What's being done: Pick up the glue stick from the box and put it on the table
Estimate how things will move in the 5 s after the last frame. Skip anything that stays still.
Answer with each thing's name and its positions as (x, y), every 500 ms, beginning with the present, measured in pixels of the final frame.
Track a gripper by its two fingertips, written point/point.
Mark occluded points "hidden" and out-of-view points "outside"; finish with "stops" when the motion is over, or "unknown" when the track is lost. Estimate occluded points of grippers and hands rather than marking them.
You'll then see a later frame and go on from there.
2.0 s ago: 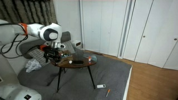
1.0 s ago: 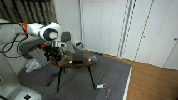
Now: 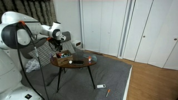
glue stick with orange cap: (63, 55) (63, 55) (63, 55) (63, 55) (63, 55) (63, 55) (63, 55) (63, 55) (63, 55) (63, 52) (62, 48)
gripper: (60, 52)/(56, 49) (62, 52)/(59, 49) (62, 52)/(59, 49) (62, 54)/(60, 50) (62, 54)/(61, 52) (62, 55)/(61, 53) (62, 55)/(61, 53) (62, 56)/(61, 54) (62, 56)/(62, 54) (62, 54)/(61, 52) (61, 49)/(61, 48)

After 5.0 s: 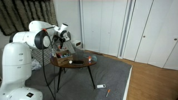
glue stick with orange cap: (62, 48) (66, 44) (71, 42) (76, 47) (79, 52) hidden hidden hidden hidden hidden hidden
gripper: (61, 49)/(61, 48) (64, 43)/(65, 42) (69, 43)/(71, 41) (75, 47)/(76, 46) (77, 52)/(79, 51) (77, 53)/(79, 52) (81, 53)/(83, 52) (83, 54)/(85, 54) (83, 55)/(85, 54) (82, 56)/(84, 55) (82, 56)/(84, 56)

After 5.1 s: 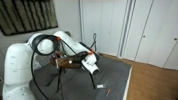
gripper: (82, 57)/(84, 56) (83, 58)/(85, 58) (83, 58)/(85, 58) (84, 59)/(86, 59) (84, 60)/(86, 60) (83, 61)/(87, 60) (82, 61)/(88, 60) (83, 60)/(88, 59) (80, 57)/(86, 56) (73, 61)/(79, 57) (72, 59)/(78, 53)

